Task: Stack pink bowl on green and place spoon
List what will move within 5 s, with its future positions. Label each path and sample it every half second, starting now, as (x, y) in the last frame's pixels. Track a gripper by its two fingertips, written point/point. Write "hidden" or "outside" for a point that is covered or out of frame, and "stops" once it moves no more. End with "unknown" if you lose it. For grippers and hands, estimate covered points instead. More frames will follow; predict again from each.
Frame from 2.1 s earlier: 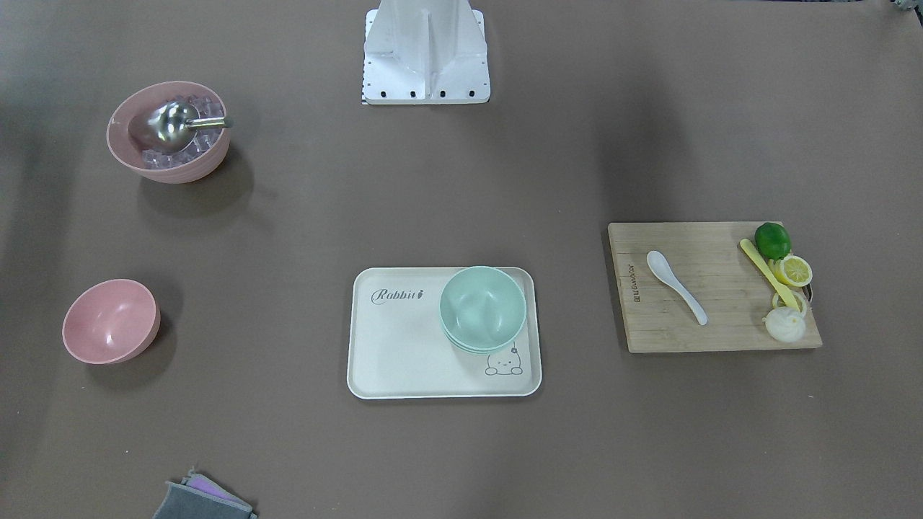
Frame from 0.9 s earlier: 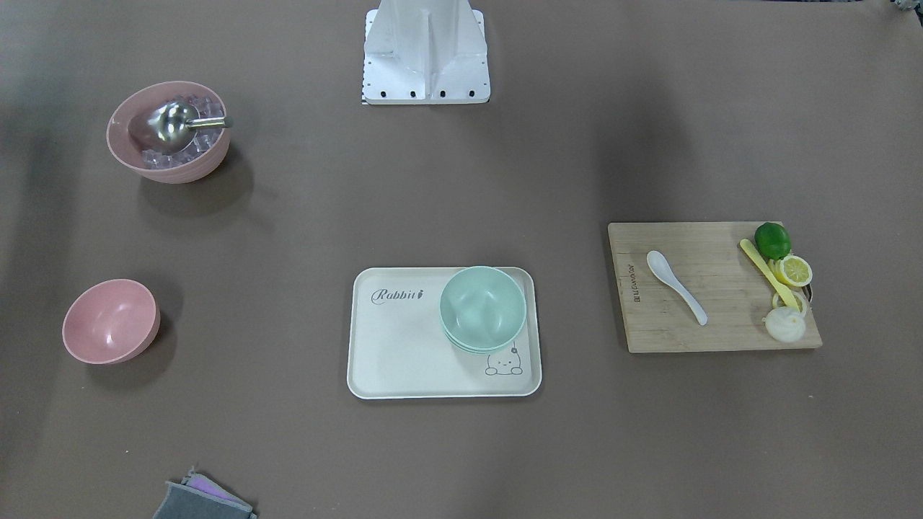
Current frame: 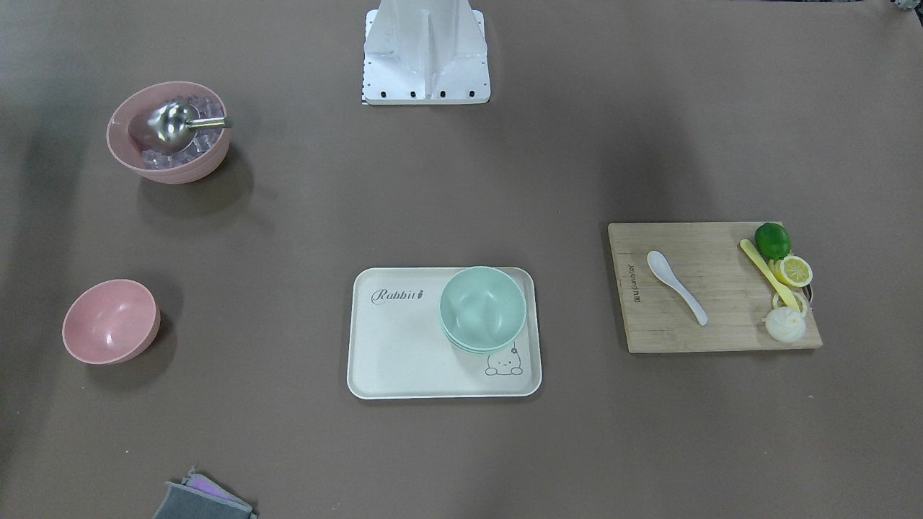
small pink bowl: (111, 321) (111, 321) (111, 321) (116, 321) (147, 321) (179, 320) (289, 312) (412, 302) (469, 299) (477, 300) (483, 301)
robot's right gripper: outside outside (79, 305)/(20, 320) (83, 320)/(55, 325) (74, 324)/(71, 324) (110, 327)/(108, 328) (267, 322)/(265, 322) (376, 302)/(373, 301) (445, 298)/(443, 297) (449, 301)/(447, 300) (441, 296)/(439, 295)

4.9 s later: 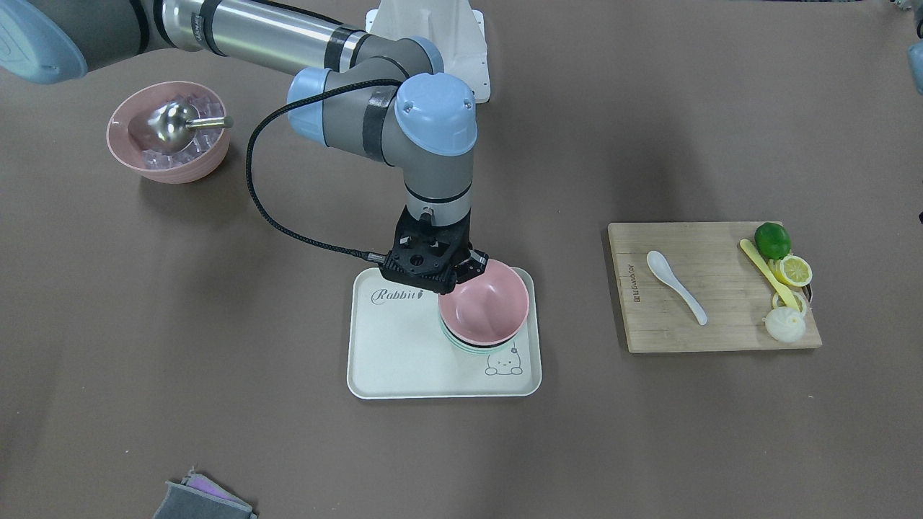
robot's left gripper: outside outside outside outside outside outside outside outside/(893, 232) (869, 267)/(816, 264) (771, 293)/(723, 300) (745, 297)/(700, 312)
robot's right gripper: (442, 297)/(440, 296) (440, 297)/(438, 296) (440, 297)/(438, 296) (442, 294)/(440, 293) (442, 295)/(440, 295) (441, 297)/(439, 296) (459, 304)/(429, 298) (438, 318)/(380, 309) (320, 328)/(258, 327) (173, 327)/(103, 336) (61, 299)/outside

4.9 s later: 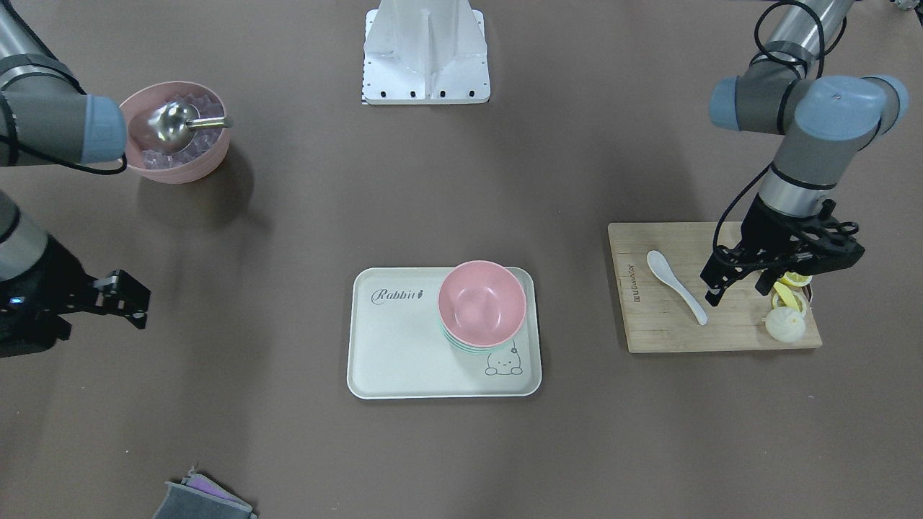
white spoon: (675, 285) (676, 284) (677, 283) (673, 283) (637, 285) (596, 290) (521, 311) (496, 312) (479, 313) (480, 315) (492, 327)
robot's left gripper: (749, 297)/(703, 311) (723, 293)/(682, 309) (699, 295)/(674, 305) (690, 299)/(682, 302) (676, 298)/(668, 300) (614, 304)/(605, 307) (539, 325)/(531, 330) (501, 331)/(492, 336) (493, 325)/(484, 329) (500, 323)/(482, 332) (531, 299)/(478, 319)
robot's right gripper: (86, 310)/(15, 319) outside outside outside outside outside outside stops

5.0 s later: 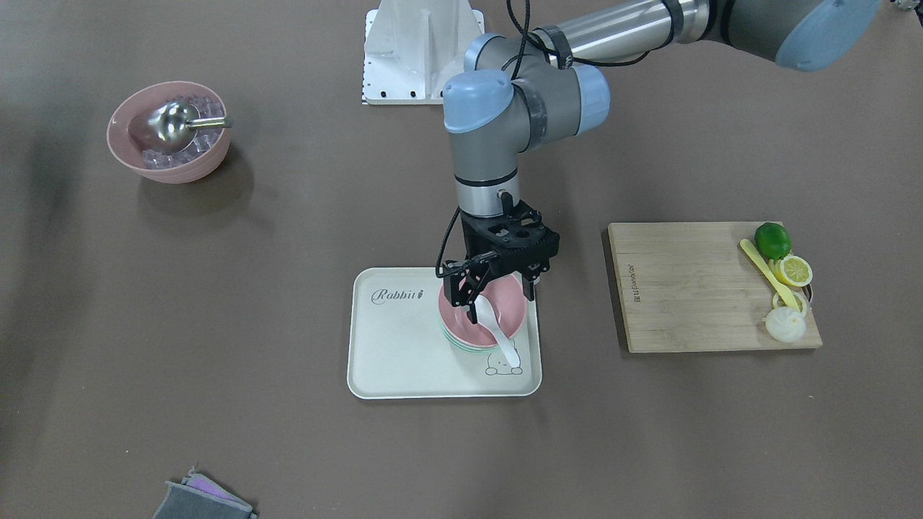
robot's left gripper: (531, 299)/(478, 319) (633, 268)/(569, 272) (832, 266)/(758, 253) outside outside outside outside outside outside stops

